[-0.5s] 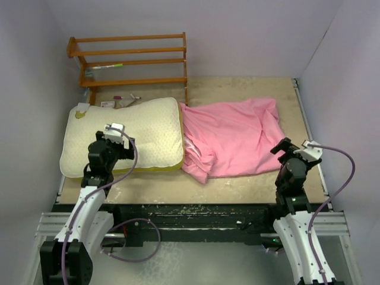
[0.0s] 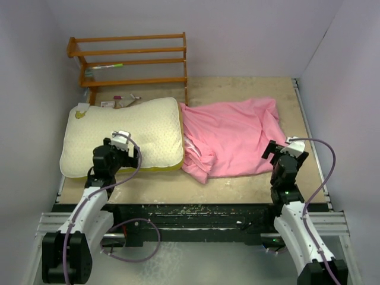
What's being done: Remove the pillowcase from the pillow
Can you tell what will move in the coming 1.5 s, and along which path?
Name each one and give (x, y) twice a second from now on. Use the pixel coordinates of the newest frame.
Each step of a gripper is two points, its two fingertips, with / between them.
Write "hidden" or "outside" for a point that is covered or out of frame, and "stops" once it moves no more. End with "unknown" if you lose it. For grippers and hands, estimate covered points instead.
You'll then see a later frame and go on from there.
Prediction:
robot's left gripper: (120, 147)/(139, 153) (130, 149)/(146, 159) (113, 147)/(133, 151) (112, 152)/(132, 155)
robot's right gripper: (271, 145)/(292, 152) (263, 144)/(285, 148) (264, 143)/(286, 146) (261, 146)/(283, 147)

